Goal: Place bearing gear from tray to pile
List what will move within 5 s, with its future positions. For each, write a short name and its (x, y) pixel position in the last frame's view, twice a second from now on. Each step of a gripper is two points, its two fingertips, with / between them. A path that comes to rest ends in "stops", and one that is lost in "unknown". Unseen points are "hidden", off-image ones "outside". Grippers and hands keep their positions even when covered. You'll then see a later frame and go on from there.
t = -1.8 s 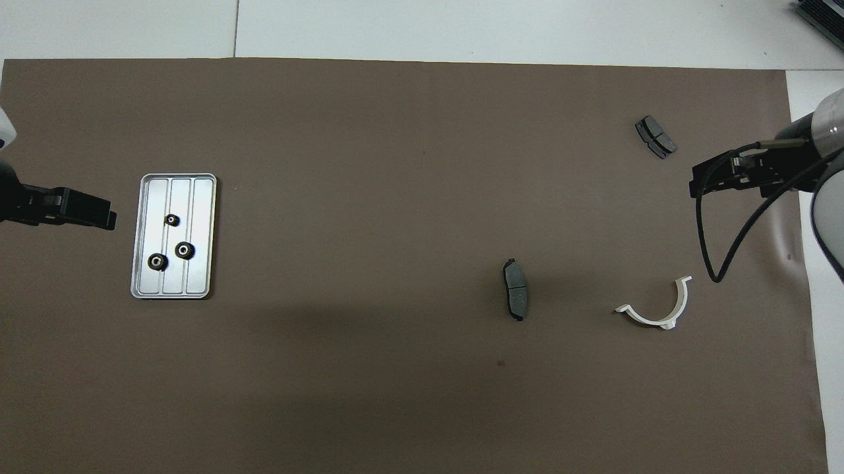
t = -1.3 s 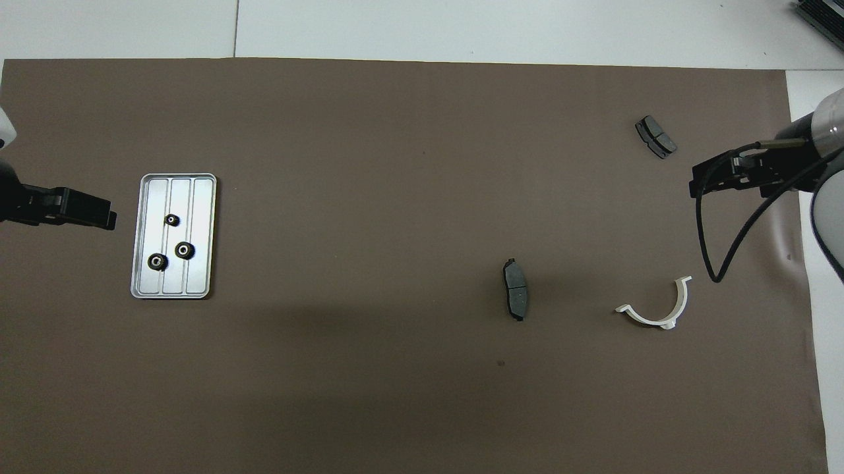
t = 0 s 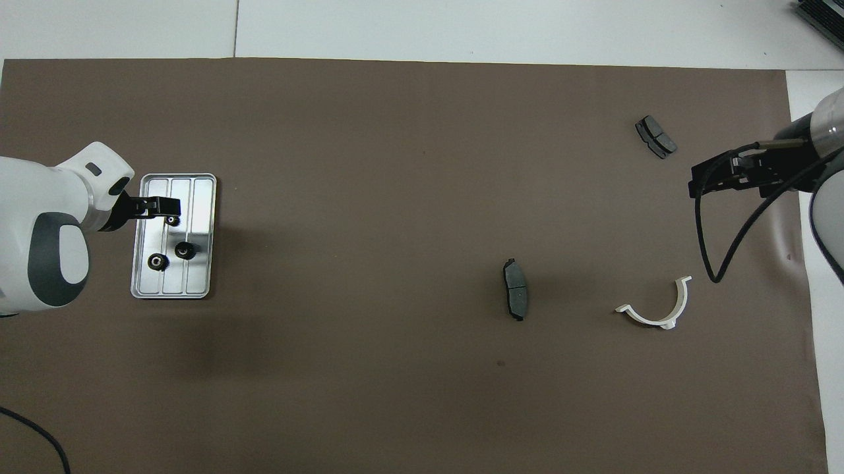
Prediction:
small black bearing gear: (173, 220) (173, 220) (173, 220) (173, 220) (188, 205) (207, 186) hidden (393, 216) stops
robot's left gripper: (177, 208)/(130, 212) (185, 211)/(151, 213) (183, 214)/(157, 215) (177, 214)/(165, 214) (176, 214)/(164, 214) (218, 181)/(206, 184) (358, 198)/(346, 203) (397, 204)/(379, 212) (370, 180)/(328, 202) (239, 172)/(193, 197) (201, 212)/(160, 240)
robot's right gripper: (762, 188)/(695, 189) (762, 188)/(695, 189) (762, 189)/(695, 189) (762, 189)/(695, 189) (763, 188)/(696, 189) (760, 190)/(692, 193) (762, 191)/(693, 193) (746, 195)/(679, 198) (656, 185)/(599, 189) (532, 192)/(482, 196) (442, 201)/(396, 200)

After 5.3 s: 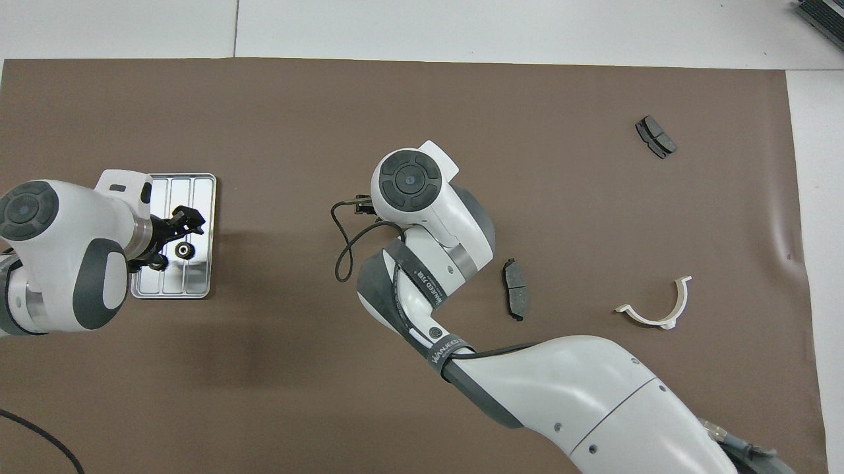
large black bearing gear: (185, 250) (185, 250) (185, 250) (185, 250) (184, 247) (181, 234) hidden hidden (404, 233) stops
robot's left gripper: (196, 228)/(158, 255) (196, 239)/(169, 259) (195, 239)/(172, 257) (195, 238)/(171, 255) (191, 242)/(176, 253) (186, 219)/(170, 229) (295, 205)/(278, 213) (402, 227)/(387, 235) (410, 218)/(378, 236) (287, 176)/(244, 207) (181, 206)/(138, 236)
robot's right gripper: (424, 206)/(378, 207) (423, 213)/(379, 217) (419, 210)/(379, 214) (408, 213)/(390, 215) (405, 213)/(394, 213) (475, 174)/(464, 175) (571, 161)/(560, 163) (610, 158)/(598, 160) (643, 153)/(604, 158) (572, 154)/(529, 160) (460, 184)/(420, 186)

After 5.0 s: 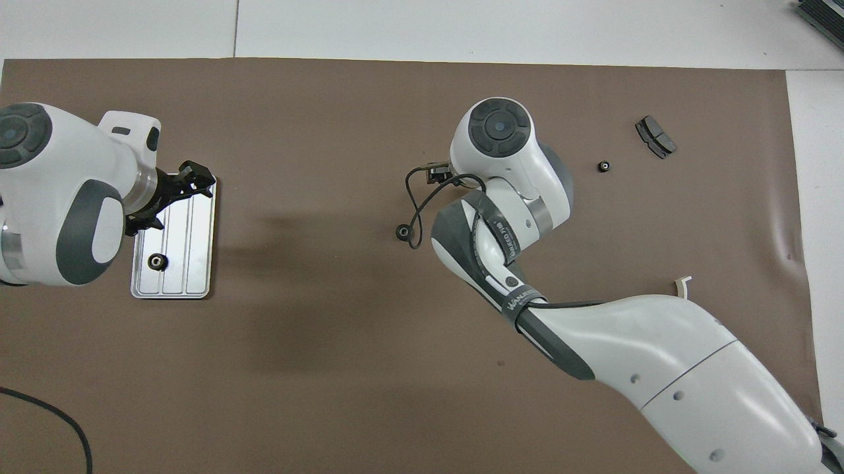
large black bearing gear: (404, 233) hidden hidden hidden hidden hidden hidden hidden hidden hidden (617, 237)
large black bearing gear: (157, 262) (157, 262) (157, 262) (159, 262) (160, 255) (160, 242) (173, 221) hidden hidden (407, 220) hidden
robot's left gripper: (183, 204)/(140, 234) (173, 238)/(133, 267) (171, 247)/(141, 269) (171, 250)/(143, 269) (167, 253)/(149, 266) (165, 247)/(149, 257) (232, 209)/(213, 215) (364, 220)/(348, 228) (412, 210)/(397, 217) (406, 199)/(368, 219) (261, 178)/(205, 188)
robot's right gripper: (463, 183)/(423, 185) (425, 209)/(387, 209) (422, 227)/(390, 227) (416, 226)/(400, 226) (478, 197)/(462, 198) (578, 175)/(561, 179) (614, 202)/(598, 206) (631, 226)/(611, 230) (634, 213)/(588, 222) (584, 190)/(535, 198) (489, 197)/(444, 204)

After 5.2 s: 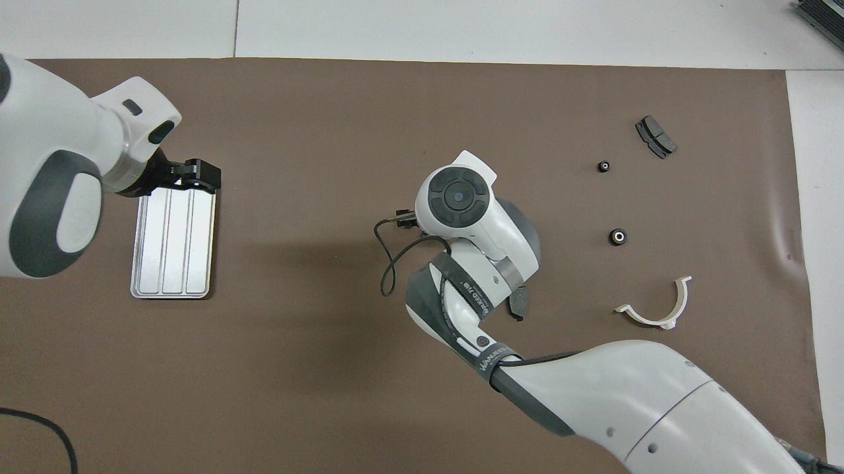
robot's left gripper: (208, 186)/(148, 188) (111, 198)/(46, 193) (119, 213)/(49, 207) (101, 222)/(27, 217) (103, 225)/(29, 220) (89, 226)/(15, 223) stops
robot's right gripper: (456, 213)/(417, 218) (426, 212)/(392, 215) (424, 213)/(392, 216) (421, 217)/(402, 218) (421, 216)/(404, 218) (485, 177)/(469, 180) (553, 153)/(537, 158) (584, 157)/(568, 161) (598, 153)/(558, 162) (617, 147)/(574, 157) (632, 150)/(584, 159)

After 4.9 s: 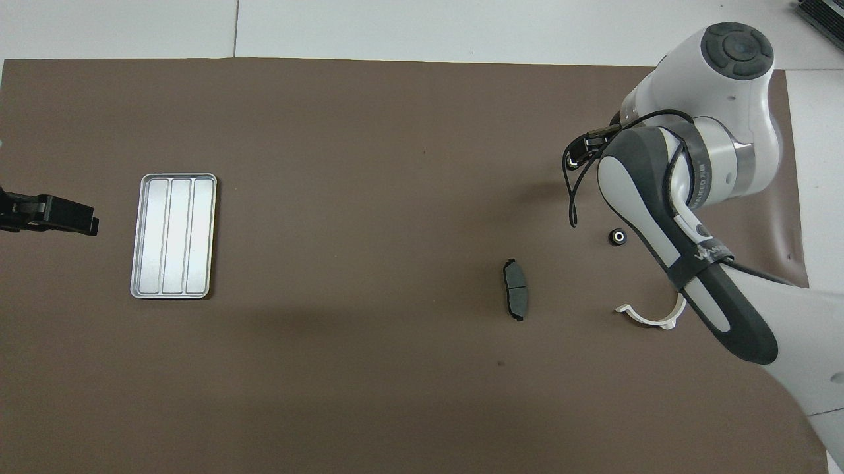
robot's right gripper: (628, 150)/(581, 159) (646, 150)/(594, 159) (624, 151)/(605, 155) (721, 151)/(660, 155) (799, 175)/(722, 178) (819, 187)/(746, 184) (810, 194)/(739, 191) (780, 175)/(711, 175) (766, 181)/(699, 181) (762, 183)/(695, 184) (772, 189)/(704, 190)

